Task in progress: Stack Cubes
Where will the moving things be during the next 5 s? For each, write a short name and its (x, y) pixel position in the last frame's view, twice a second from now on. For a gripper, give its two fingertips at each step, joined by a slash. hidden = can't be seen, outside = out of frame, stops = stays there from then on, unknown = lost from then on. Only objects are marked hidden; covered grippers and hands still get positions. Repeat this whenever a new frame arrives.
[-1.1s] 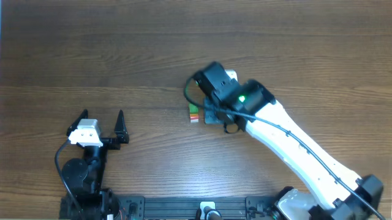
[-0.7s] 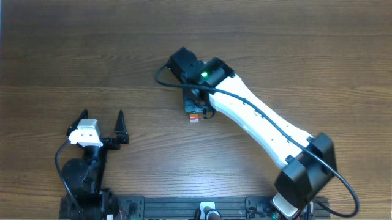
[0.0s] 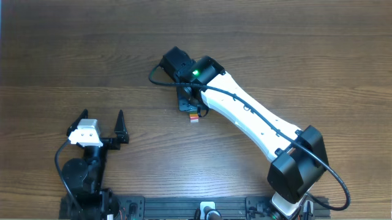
robot's right gripper: (195, 103)/(199, 102) (193, 104)/(198, 104) (191, 104)/(196, 103) (191, 104)/(195, 104) (190, 105)/(195, 104) (178, 107)/(207, 103) (181, 78)/(212, 74) (259, 51)/(297, 53) (270, 81)/(307, 84) (279, 106)/(312, 110) (274, 111)/(306, 114)

